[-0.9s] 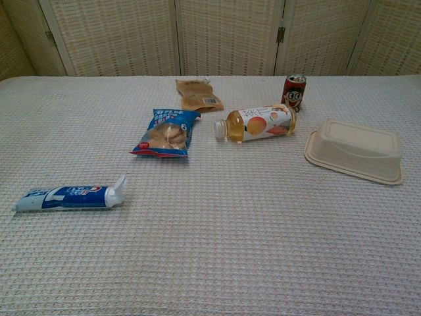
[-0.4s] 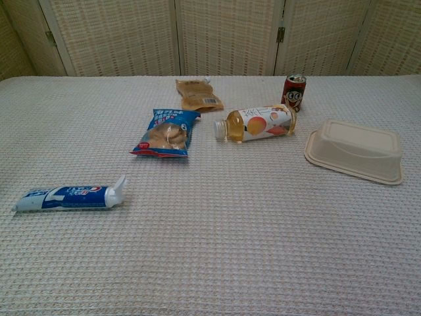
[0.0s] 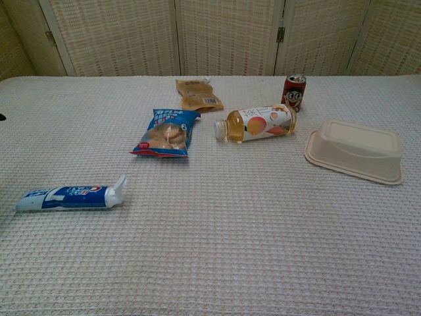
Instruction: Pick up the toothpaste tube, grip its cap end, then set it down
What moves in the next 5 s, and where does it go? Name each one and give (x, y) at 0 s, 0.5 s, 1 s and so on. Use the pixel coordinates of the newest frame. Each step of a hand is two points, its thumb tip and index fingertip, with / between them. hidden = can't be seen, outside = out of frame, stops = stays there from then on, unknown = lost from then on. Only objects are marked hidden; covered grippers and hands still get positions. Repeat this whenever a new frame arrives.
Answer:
blue and white toothpaste tube: (70, 197) (70, 197) (71, 197) (72, 197) (76, 197) (80, 174) (109, 146) (148, 135) (159, 135) (160, 128) (172, 113)
left robot hand: (0, 194)/(6, 118) (20, 210)/(62, 149) (38, 203)/(70, 154) (48, 202)/(71, 169) (62, 201)/(74, 182) (71, 181)/(74, 165) (100, 155)/(103, 136) (136, 146)/(140, 125) (146, 146)/(150, 124) (145, 139)/(147, 116) (155, 129)/(156, 104)
right robot hand: outside outside outside outside outside outside (380, 138)/(317, 59) (291, 144)/(233, 80) (262, 149)/(209, 95) (274, 149)/(226, 98) (266, 120)/(240, 43)

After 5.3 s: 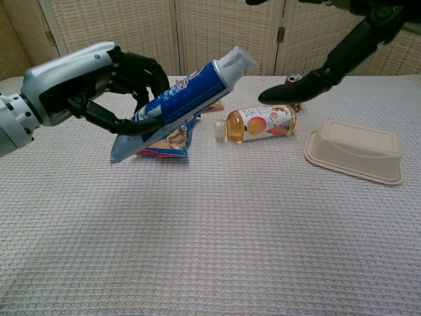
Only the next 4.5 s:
blue and white toothpaste tube: (182, 103) (192, 97) (191, 86) (193, 87) (193, 88) (192, 89) (175, 115) (139, 161) (112, 175) (113, 180)
left robot hand: (162, 122)/(163, 96) (177, 116)/(176, 89) (178, 106)/(175, 78) (179, 109)/(177, 78) (180, 110)/(178, 79) (179, 112)/(177, 81) (162, 132)/(162, 106) (132, 168)/(135, 149) (105, 178)/(116, 150) (77, 147)/(92, 97)
right robot hand: (259, 99)/(247, 1) (214, 46)/(219, 23) (214, 32)/(206, 19) (197, 23)/(188, 14) (189, 26)/(170, 9) (198, 15)/(188, 12) (243, 7)/(242, 18) (298, 2)/(287, 2) (351, 10)/(320, 11) (390, 71)/(380, 14)

